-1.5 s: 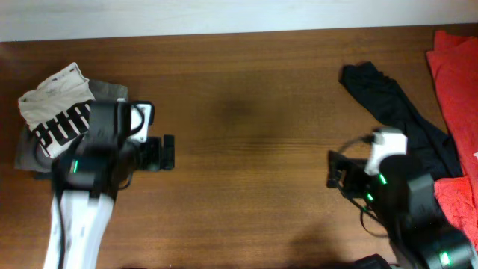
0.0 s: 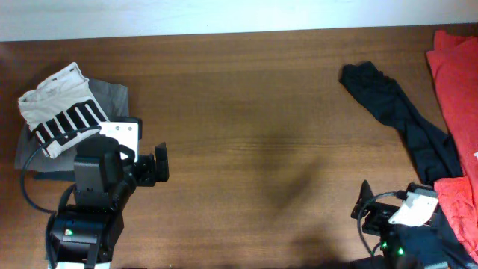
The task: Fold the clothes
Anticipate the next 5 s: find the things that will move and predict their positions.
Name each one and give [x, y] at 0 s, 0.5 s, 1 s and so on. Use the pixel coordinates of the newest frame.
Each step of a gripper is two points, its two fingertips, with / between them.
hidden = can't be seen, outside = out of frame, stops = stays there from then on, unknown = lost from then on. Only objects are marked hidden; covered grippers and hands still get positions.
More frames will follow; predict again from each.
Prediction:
robot's left gripper: [119, 145]/[164, 146] [119, 145]/[164, 146] [119, 145]/[164, 146] [119, 145]/[164, 146] [119, 145]/[164, 147] [118, 171]/[162, 171] [124, 171]/[165, 171] stops
robot's right gripper: [364, 182]/[407, 191] [347, 156]/[388, 156] [334, 163]/[373, 160] stops

